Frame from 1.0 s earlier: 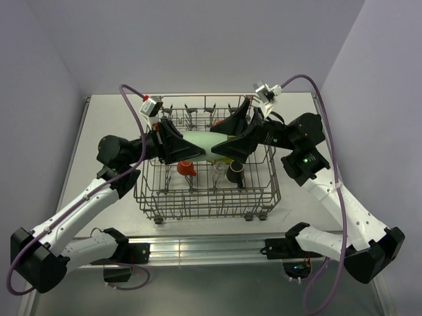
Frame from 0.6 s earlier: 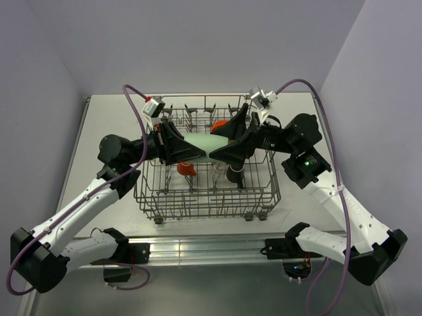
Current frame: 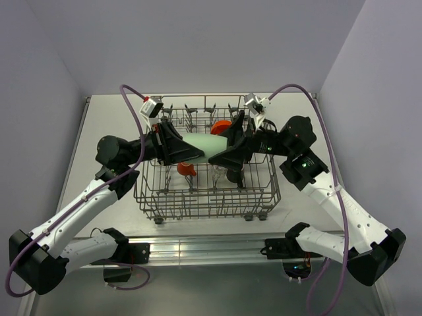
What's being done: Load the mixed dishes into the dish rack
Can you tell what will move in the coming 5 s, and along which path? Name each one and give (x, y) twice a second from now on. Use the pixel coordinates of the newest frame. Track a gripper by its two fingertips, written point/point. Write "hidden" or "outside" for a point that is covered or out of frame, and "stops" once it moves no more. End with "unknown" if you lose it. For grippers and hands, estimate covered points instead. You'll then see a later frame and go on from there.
pale green cup: (204, 148) (203, 148) (204, 149) (205, 150) (205, 150) (206, 152) (208, 151) (178, 123) (181, 124) (188, 130) (189, 135)
robot's left gripper: (204, 152)/(204, 152) (204, 152)/(203, 152) (204, 153)/(203, 154) (206, 153)/(205, 154) (207, 151)/(202, 154) (204, 152)/(200, 158) (163, 139)/(175, 140) (107, 146)/(129, 135) (95, 150)/(118, 138) (99, 151)/(122, 140) (101, 151)/(124, 139)
robot's right gripper: (209, 159)/(209, 141) (210, 157)/(208, 137) (210, 155)/(207, 137) (209, 157)/(207, 139) (208, 157)/(206, 141) (210, 155)/(209, 140) (212, 153)/(213, 139) (171, 121)/(185, 112) (171, 123)/(188, 115) (179, 130)/(195, 121) (179, 136)/(195, 127)

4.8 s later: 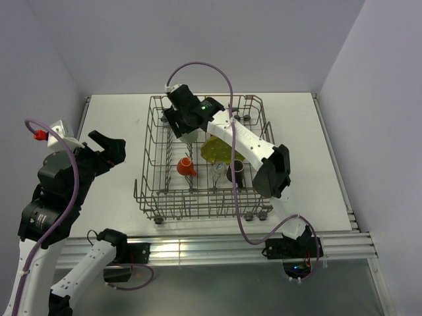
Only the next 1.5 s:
pale green cup: (188, 133) (189, 137) (188, 139) (187, 143)
robot's left gripper: (100, 151)/(123, 140) (103, 151)/(126, 140) (106, 151)/(129, 140) (112, 152)/(134, 141)

